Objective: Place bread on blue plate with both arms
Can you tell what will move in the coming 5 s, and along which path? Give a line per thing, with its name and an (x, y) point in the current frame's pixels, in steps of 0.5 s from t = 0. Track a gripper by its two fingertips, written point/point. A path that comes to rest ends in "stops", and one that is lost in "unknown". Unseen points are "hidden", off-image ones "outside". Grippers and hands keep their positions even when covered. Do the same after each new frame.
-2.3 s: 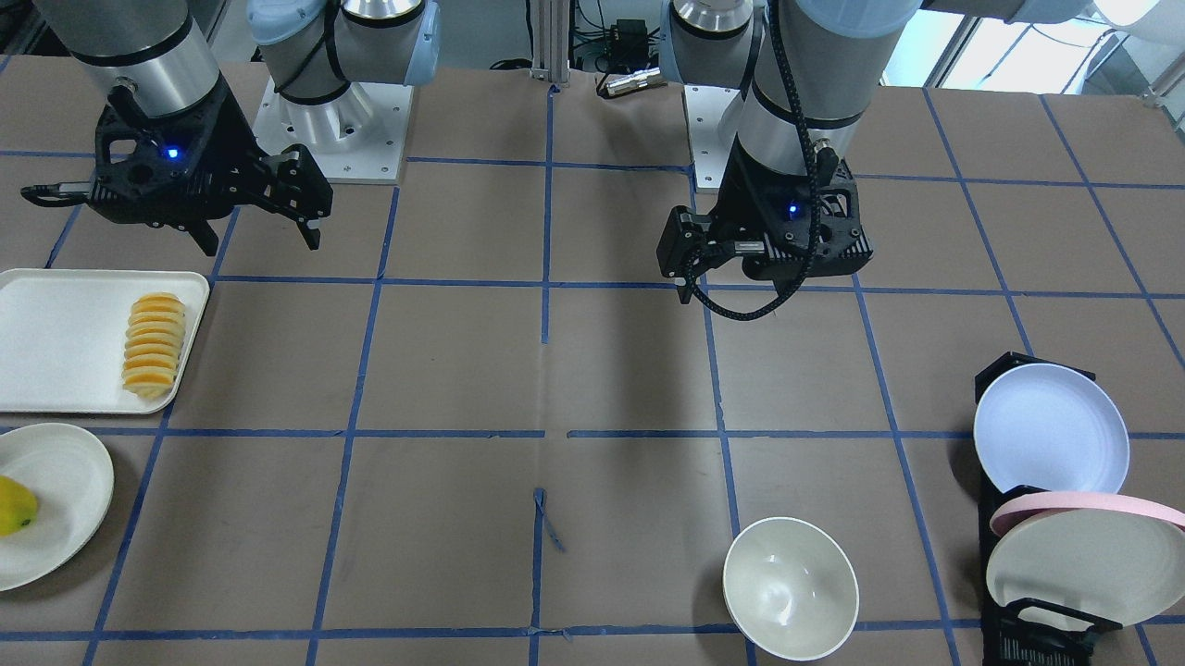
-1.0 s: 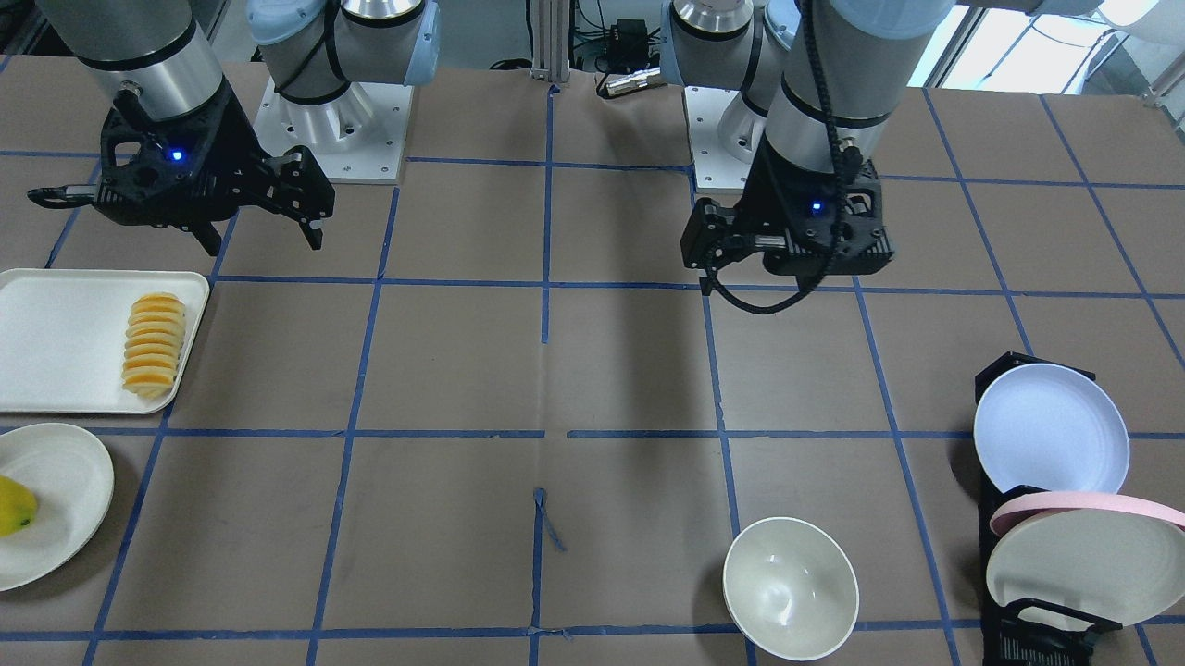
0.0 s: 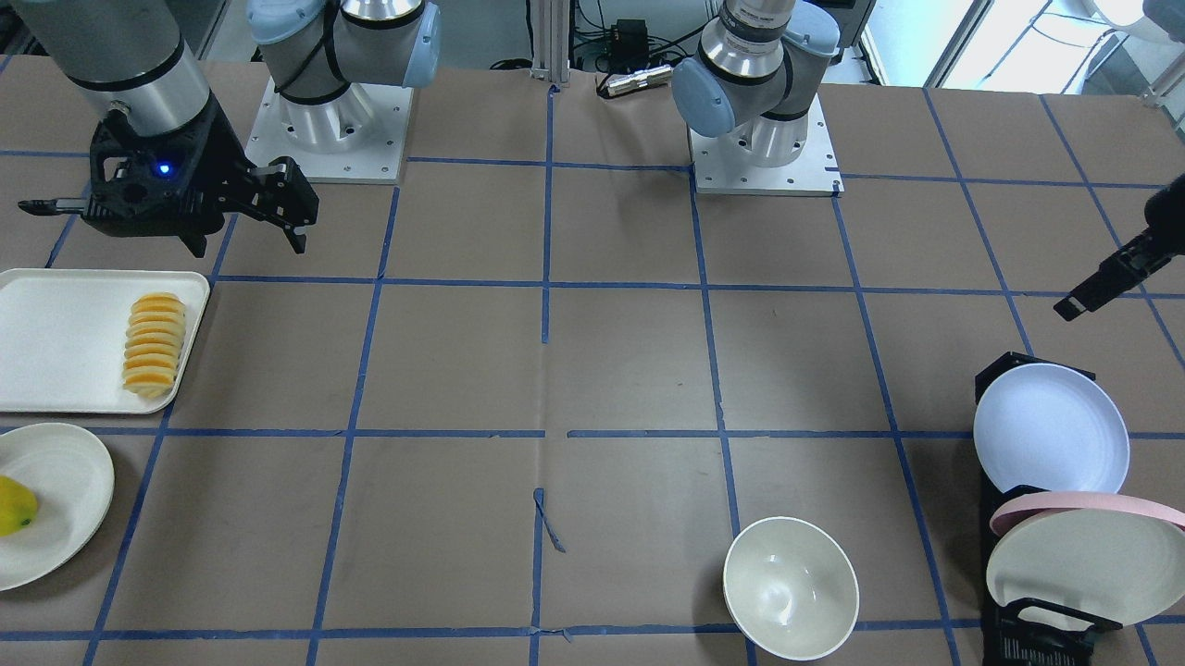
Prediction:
ridged yellow bread: (154, 344) (154, 344) (154, 344) (154, 344) (154, 344) (154, 344) (137, 343) (115, 340) (123, 330) (147, 321) (210, 319)
blue plate: (1050, 431) (1050, 431) (1050, 431) (1050, 429) (1049, 420) (1048, 411) (1038, 383) (1003, 343) (890, 330) (770, 333) (633, 379)
robot's left gripper: (1107, 278)/(1059, 313) (1142, 333)/(1097, 360) (1137, 373)/(1097, 399) (1115, 385)/(1086, 404) (1102, 395)/(1089, 403) (1099, 391)/(1099, 391) (1100, 354)/(1100, 354) (1085, 310)/(1085, 310) (1006, 287)/(1006, 287) (844, 328)/(844, 328) (653, 372)/(653, 372)
robot's right gripper: (299, 247)/(208, 251) (243, 260)/(160, 263) (192, 296)/(116, 299) (185, 312)/(115, 321) (192, 318)/(127, 329) (189, 324)/(126, 334) (168, 333)/(143, 337) (121, 326)/(111, 327) (117, 313)/(106, 314) (163, 299)/(154, 300) (218, 296)/(210, 297)

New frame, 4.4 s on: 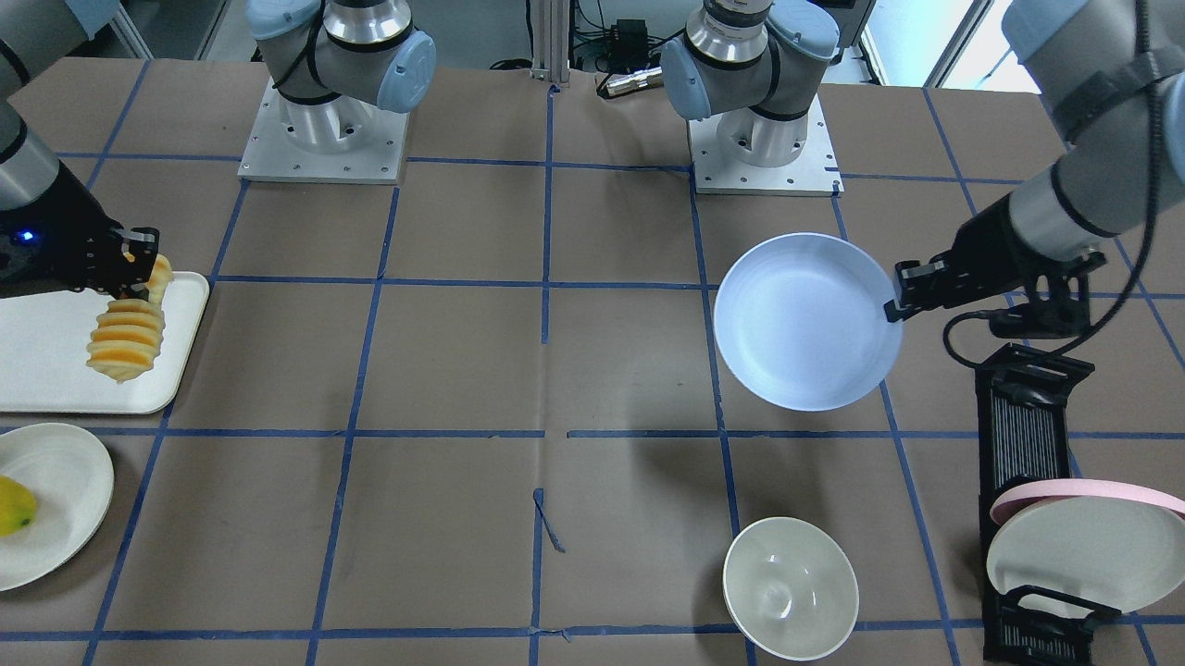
ridged yellow bread: (130, 322) (193, 320) (258, 319) (344, 330) (425, 343) (483, 369) (541, 394) (532, 400) (524, 406) stops
blue plate: (807, 320) (670, 367) (546, 409) stops
robot's left gripper: (892, 314)/(892, 314) (690, 359)/(690, 359) (621, 403)/(621, 403) (642, 416)/(612, 412) (703, 396)/(631, 389) (759, 306)/(674, 304) (777, 269)/(689, 273) (781, 265)/(692, 270) (781, 261)/(692, 266) stops
robot's right gripper: (143, 302)/(134, 303) (204, 297)/(195, 298) (269, 293)/(261, 295) (358, 297)/(350, 299) (437, 324)/(429, 326) (517, 359)/(509, 360) (546, 370)/(538, 372) (564, 368)/(525, 376) (572, 371)/(503, 385) (524, 362)/(448, 378) (421, 339)/(330, 350)

